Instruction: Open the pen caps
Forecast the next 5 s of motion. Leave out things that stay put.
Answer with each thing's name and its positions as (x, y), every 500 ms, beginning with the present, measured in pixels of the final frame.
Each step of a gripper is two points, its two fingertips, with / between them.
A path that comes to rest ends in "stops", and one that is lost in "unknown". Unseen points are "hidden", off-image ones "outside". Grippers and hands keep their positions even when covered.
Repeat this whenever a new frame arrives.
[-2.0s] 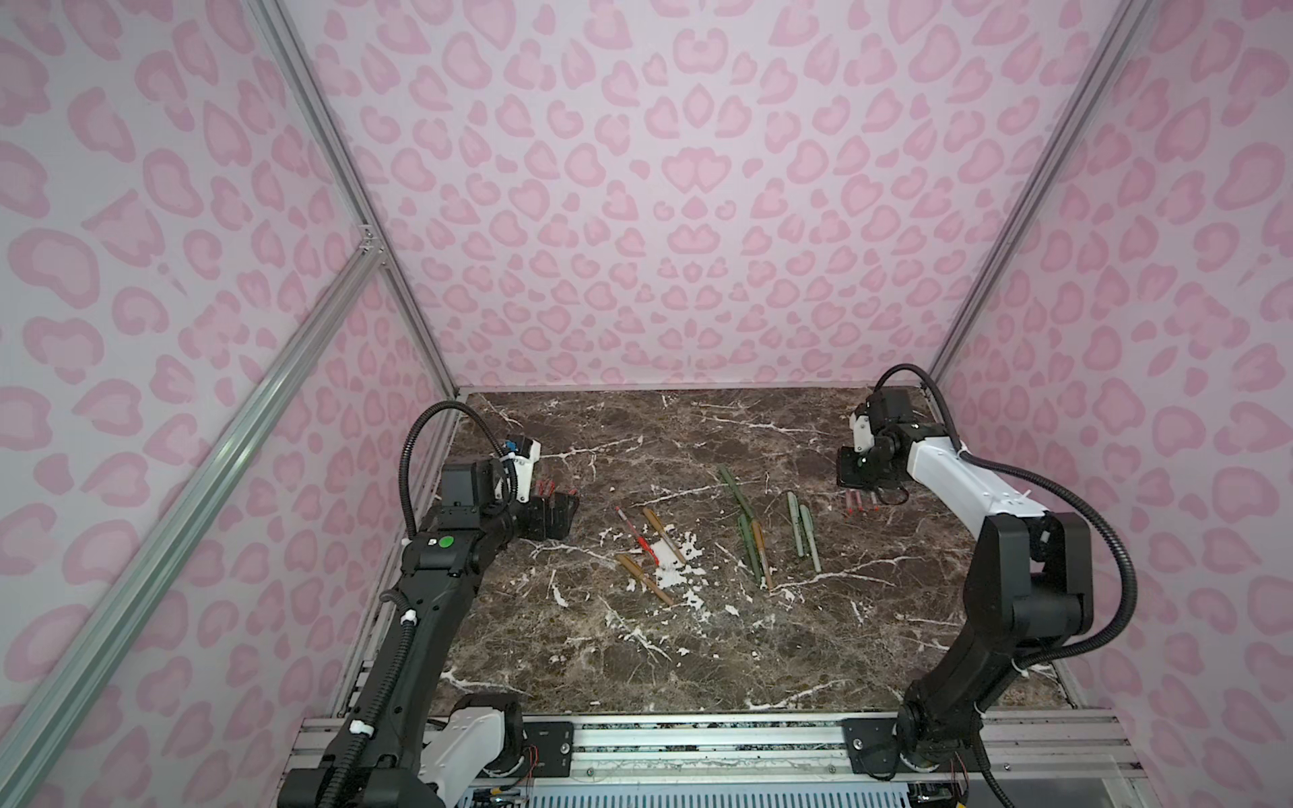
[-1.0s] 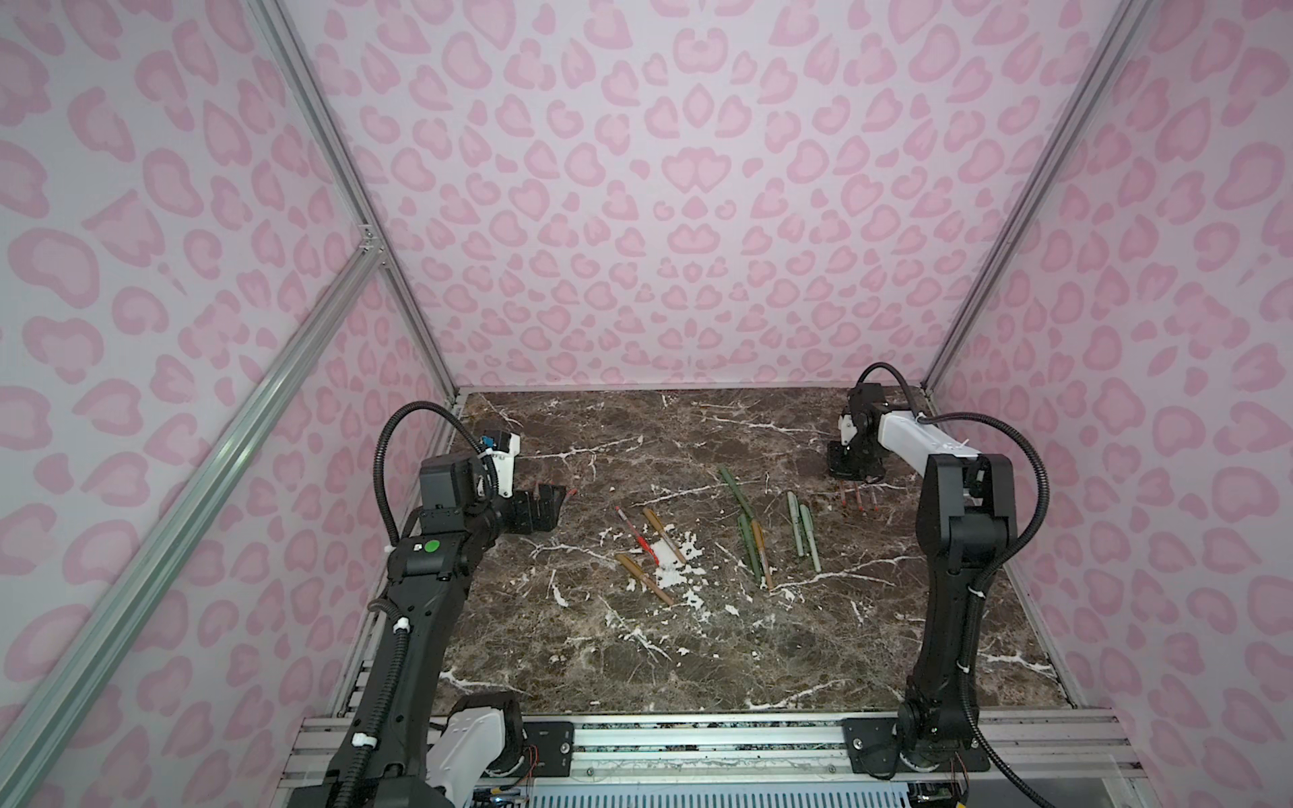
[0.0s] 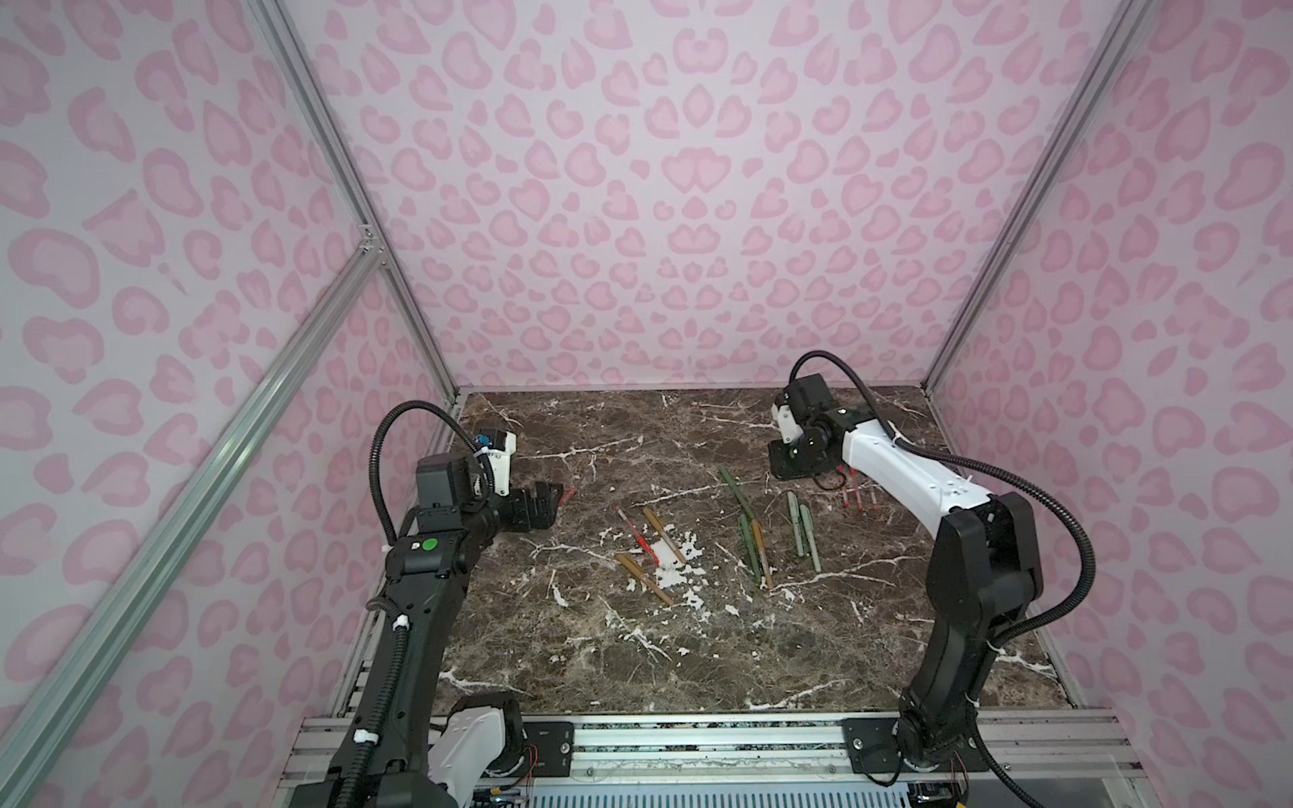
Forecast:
red pen with clear barrel: (638, 537) (638, 537) (638, 537) (638, 537) (636, 516) (650, 476) (674, 460) (676, 454) (674, 453) (667, 460) (660, 483)
translucent red pen cap: (653, 555) (653, 555) (652, 555) (651, 555) (643, 536) (647, 496) (658, 476) (656, 467) (651, 464) (644, 469) (636, 489)
robot's left gripper: (511, 486)/(559, 487) (506, 485)/(554, 485) (505, 484)/(554, 484) (504, 484)/(553, 484) (507, 485)/(555, 485) (531, 446)/(577, 455) (607, 447)/(643, 463) (642, 461)/(659, 465) (651, 462)/(652, 463) (640, 458)/(642, 459) (627, 487)/(629, 490)
robot's right gripper: (772, 471)/(786, 469) (658, 501)/(671, 496) (619, 522)/(630, 516) (626, 534)/(634, 530) (633, 522)/(635, 521) (655, 454)/(657, 454) (686, 453)/(686, 455) (680, 450)/(680, 452) (675, 449)/(675, 450) (715, 444)/(716, 457) (694, 478)/(710, 463)

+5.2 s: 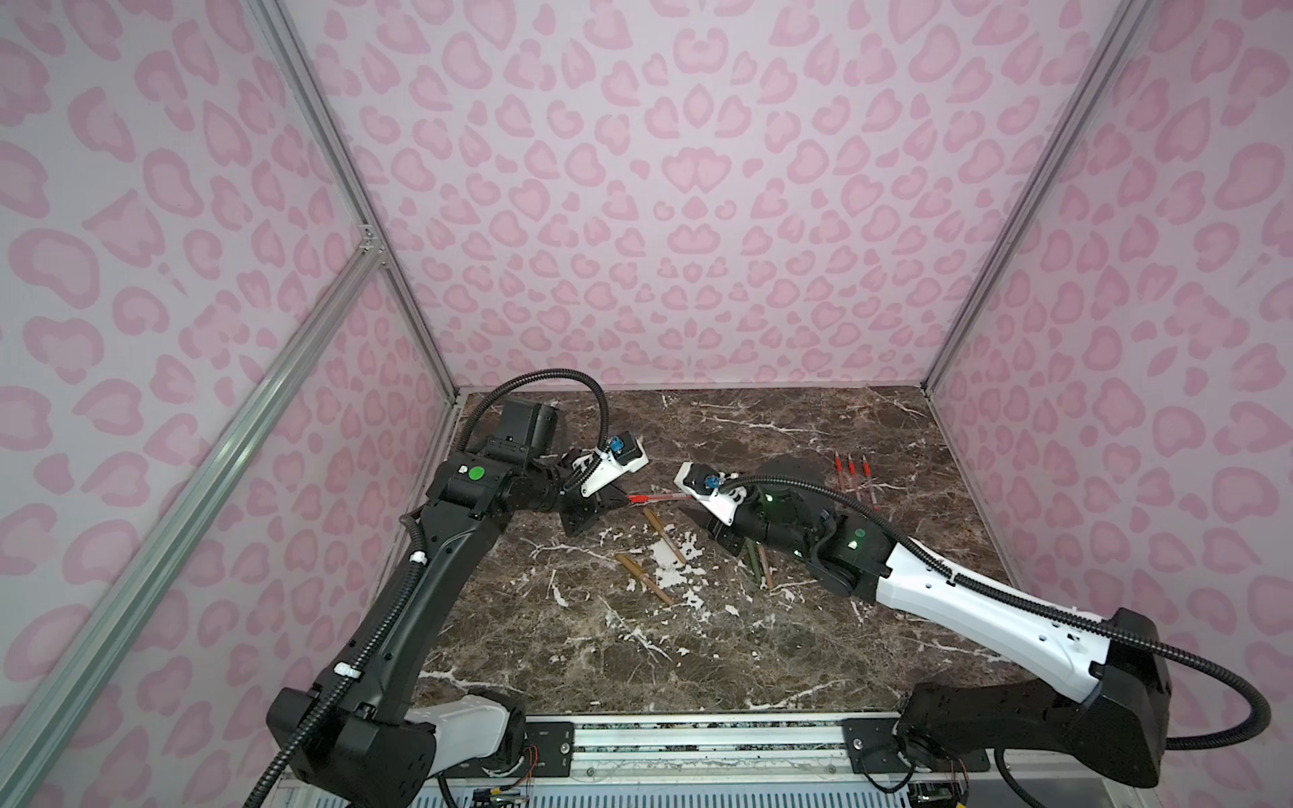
red pen with clear barrel: (657, 497) (657, 500) (658, 504) (649, 492) (626, 487) (622, 511) (644, 541) (701, 515) (768, 508) (789, 512) (805, 506)
translucent red pen cap: (632, 501) (636, 496) (641, 491) (640, 470) (624, 461) (611, 460) (603, 444) (593, 457) (596, 479) (597, 488) (594, 491)
robot's left gripper: (627, 496)/(629, 499) (628, 507)/(629, 510) (613, 480)/(627, 512) (607, 453)/(616, 465) (620, 459)/(625, 470) (620, 458)/(621, 459) (603, 421)/(604, 422) (590, 449)/(593, 449) (595, 475)/(597, 475) (595, 486)/(597, 486) (585, 483)/(599, 483)
robot's right gripper: (680, 507)/(691, 486) (657, 509)/(660, 497) (667, 516)/(668, 513) (643, 507)/(645, 505) (617, 508)/(619, 507) (610, 513)/(611, 512) (639, 556)/(640, 555) (696, 524)/(698, 523) (766, 520)/(768, 519) (783, 523)/(785, 523) (802, 516)/(805, 515)

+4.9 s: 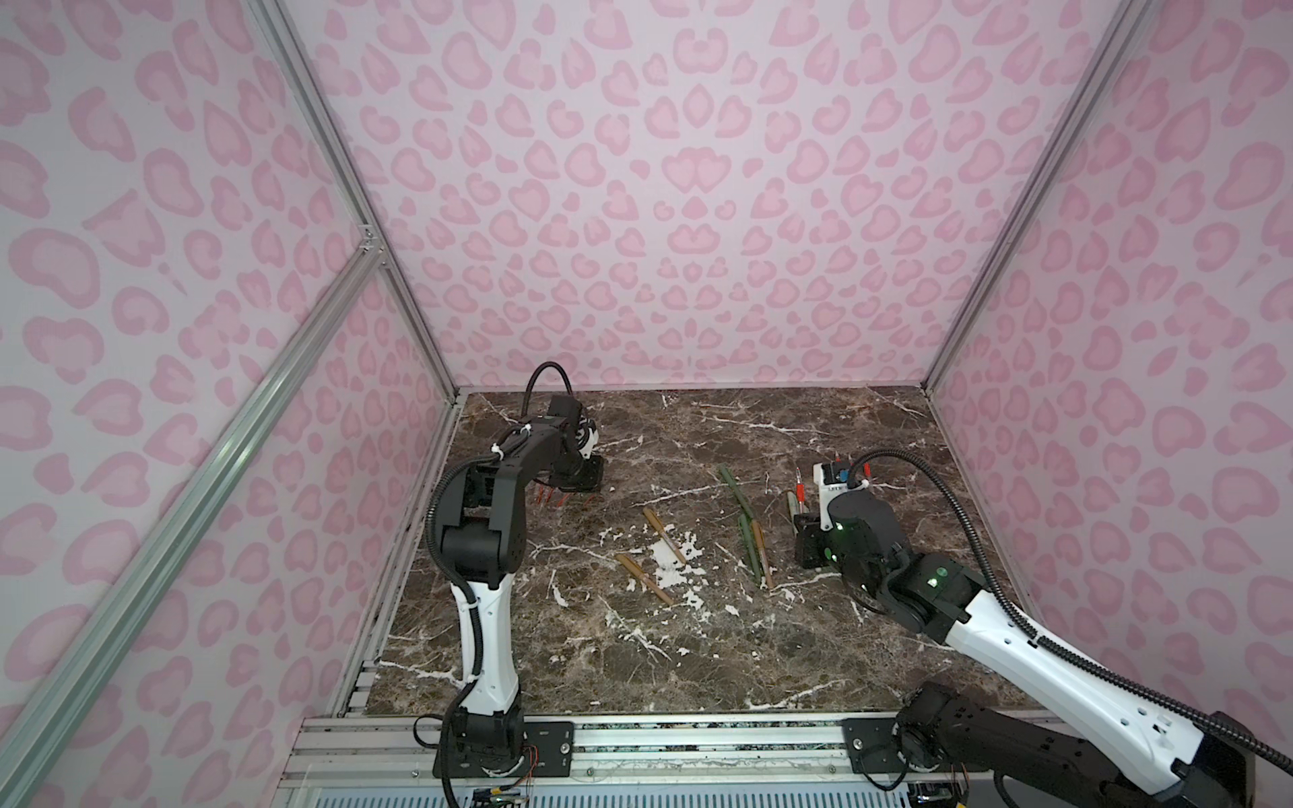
red pen with clear barrel: (802, 509) (818, 493) (829, 482) stops
robot's left gripper: (588, 487)/(599, 487) (575, 463)/(604, 464) (551, 470)/(596, 481) (525, 473)/(573, 481) (523, 471)/(570, 478) (518, 471)/(566, 477) (517, 472)/(564, 477) (517, 473)/(563, 477) (517, 472)/(564, 476) (517, 470)/(564, 475) (530, 470)/(573, 474)
robot's right gripper: (797, 518)/(799, 518) (819, 503)/(821, 503) (833, 484)/(835, 484) (826, 473)/(828, 473) (827, 476)/(829, 476) (831, 460)/(841, 460) (777, 484)/(793, 483) (689, 512)/(703, 507) (664, 537)/(676, 532) (669, 539)/(671, 538) (667, 521)/(669, 520)

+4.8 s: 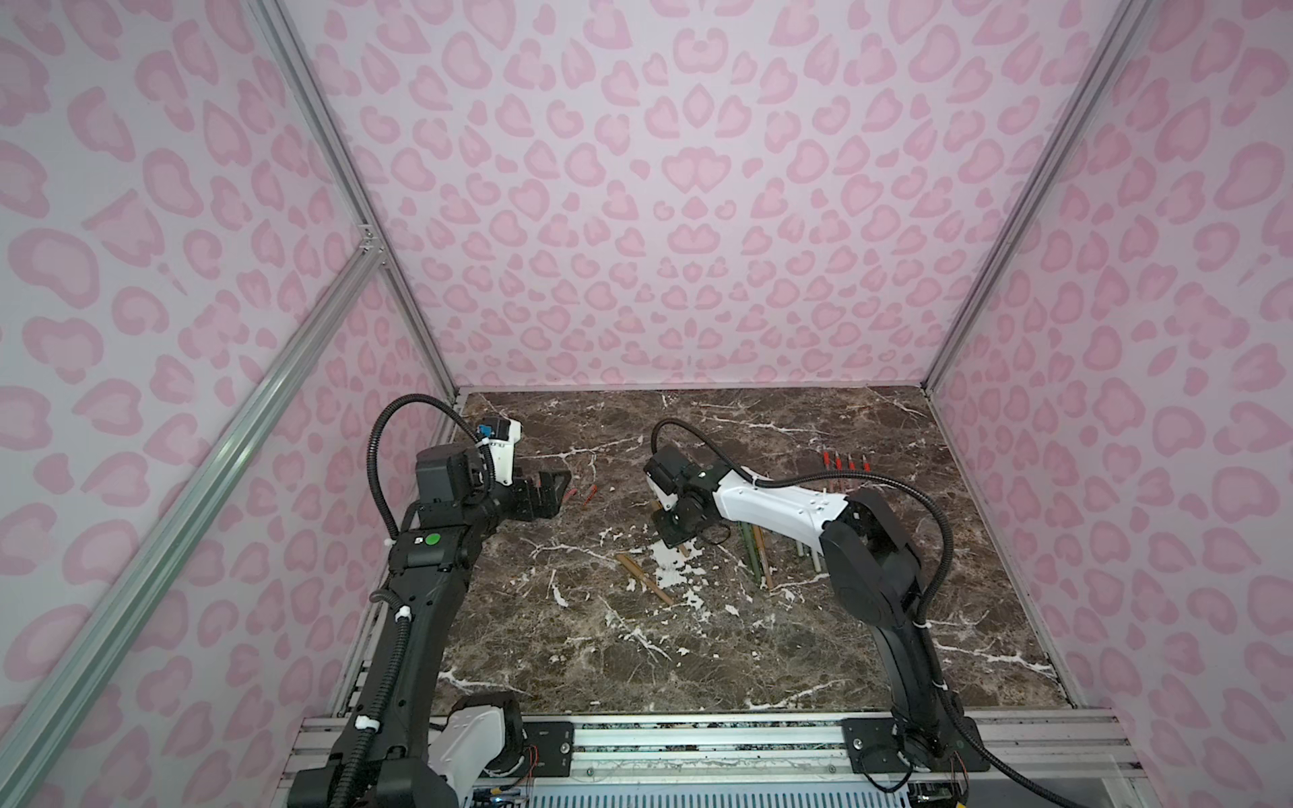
tan pen: (663, 527) (653, 505) (628, 509) (607, 512) (603, 513) (600, 525) (649, 572) (695, 547) (746, 537) (784, 531) (818, 530)
ochre pen cap: hidden (644, 487) (620, 491) (599, 494) (595, 495) (590, 505) (562, 467) (546, 495) (540, 525) (536, 543) (535, 548)
robot's left gripper: (522, 470)/(567, 474) (549, 471)/(583, 470) (593, 473)/(614, 471) (603, 470)/(605, 470) (598, 468)/(601, 467) (589, 478)/(592, 477) (562, 444)/(566, 443) (542, 475)/(546, 475) (538, 511)/(542, 511) (534, 527)/(538, 527) (532, 535)/(539, 534)
robot's right gripper: (670, 533)/(673, 532) (652, 519)/(655, 518) (611, 515)/(614, 514) (605, 517)/(607, 516) (596, 520)/(599, 518) (598, 532)/(600, 531) (645, 568)/(648, 567) (690, 544)/(692, 543) (745, 527)/(748, 527) (778, 530)/(781, 529) (812, 523)/(815, 524)

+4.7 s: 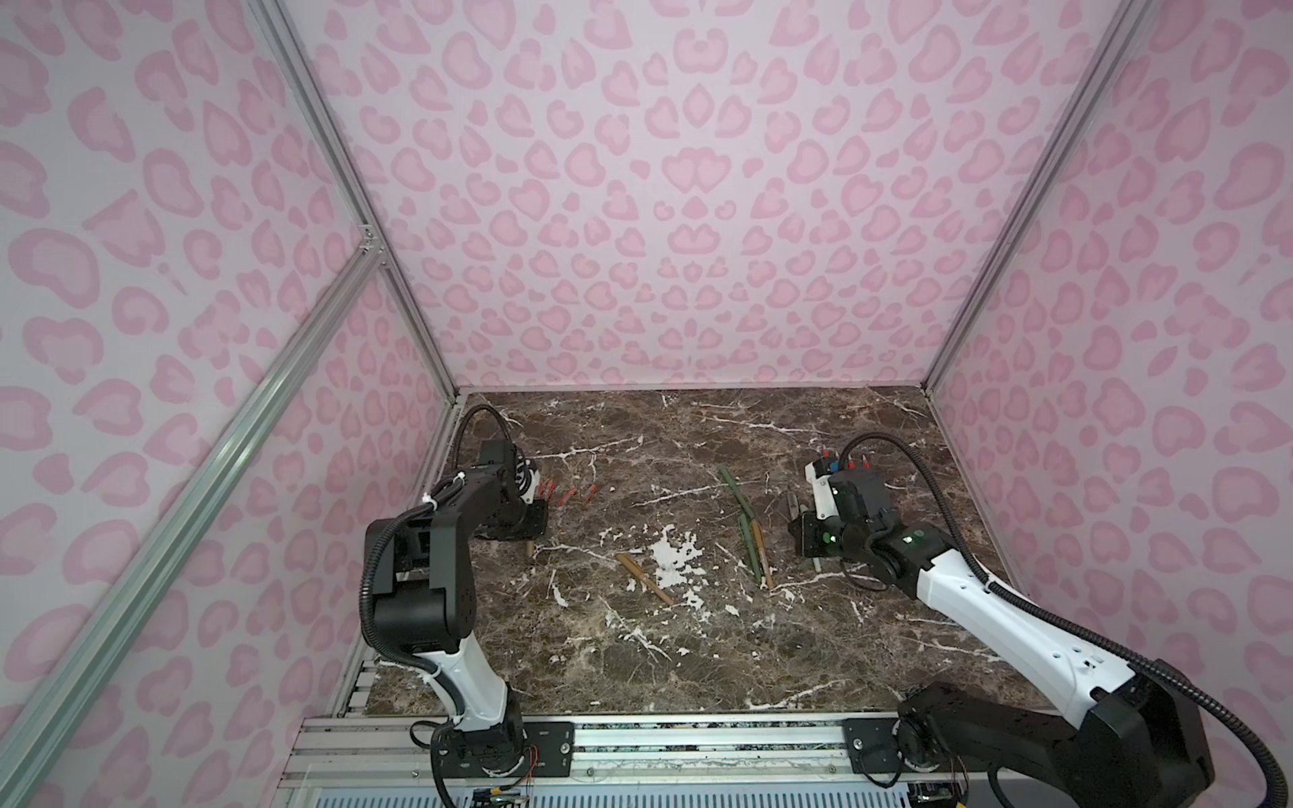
tan pen: (796, 529) (832, 530) (864, 534) (883, 547) (887, 558) (890, 562) (891, 562) (891, 562) hidden hidden hidden
robot's left gripper: (534, 531)/(538, 531) (528, 535)/(542, 534) (523, 518)/(550, 517) (520, 511)/(561, 513) (517, 502)/(563, 503) stops
robot's right gripper: (790, 527)/(793, 527) (825, 521)/(827, 521) (864, 531)/(867, 531) (889, 548)/(892, 549) (886, 560)/(889, 560) (882, 560)/(896, 562) (875, 535)/(895, 538) (750, 531)/(766, 528) (661, 561)/(676, 552) (640, 582)/(653, 572) (651, 586)/(655, 583)

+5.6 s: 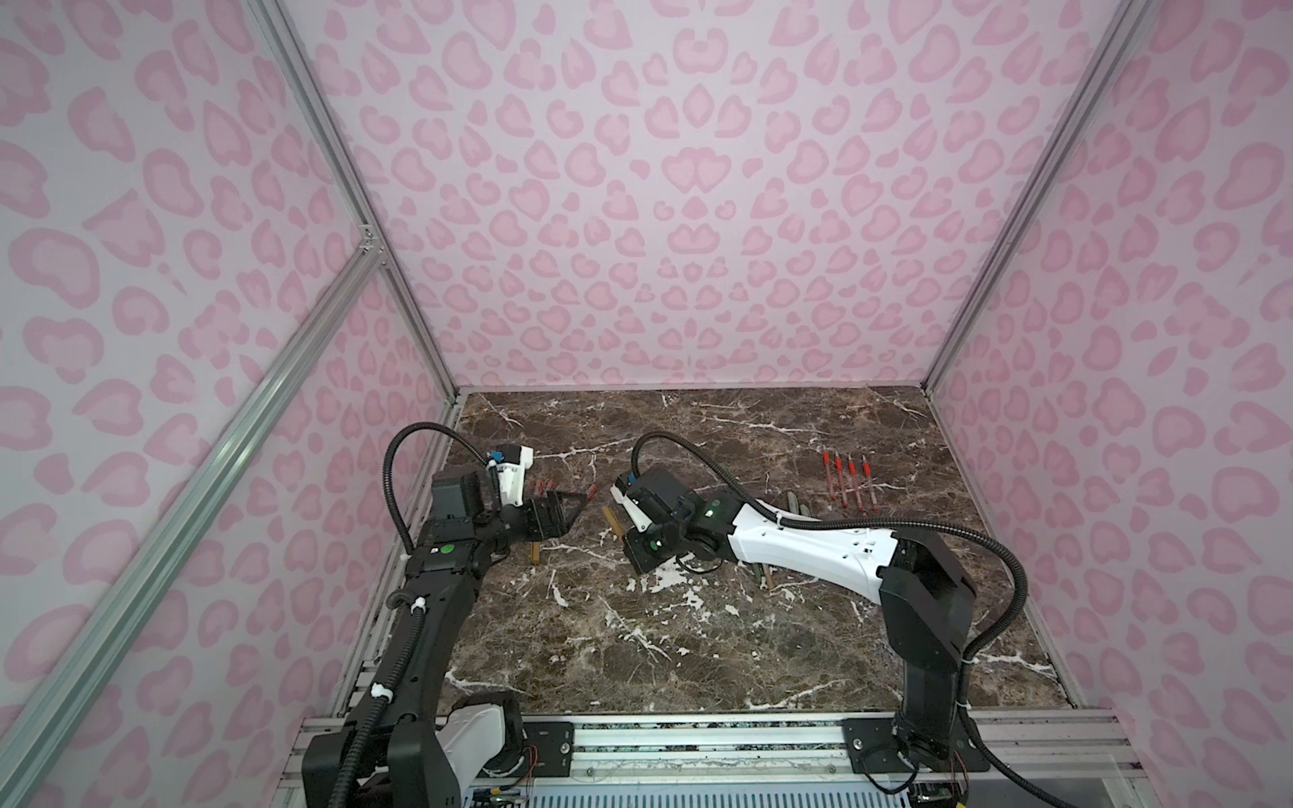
tan pen: (624, 537) (602, 539) (598, 538) (595, 539) (613, 554) (657, 576) (733, 551) (803, 550) (841, 551) (857, 552) (861, 553)
ochre pen cap: (612, 517) (592, 521) (587, 518) (585, 519) (579, 520) (562, 507) (566, 538) (559, 549) stops
robot's left gripper: (553, 500)/(584, 498) (575, 501)/(593, 498) (584, 495)/(587, 495) (581, 493)/(584, 492) (570, 489)/(573, 488) (563, 493)/(566, 492) (570, 533)/(573, 533) (561, 537)/(564, 536) (555, 540)/(564, 539) (549, 521)/(568, 519) (531, 511)/(565, 512)
robot's right gripper: (627, 552)/(630, 550) (595, 542)/(598, 540) (591, 543)/(594, 541) (586, 545)/(587, 544) (610, 582)/(612, 581) (653, 576)/(655, 575) (730, 547)/(733, 546) (800, 547)/(803, 547) (844, 556)/(847, 556) (864, 556)/(867, 557) (868, 562)/(871, 563)

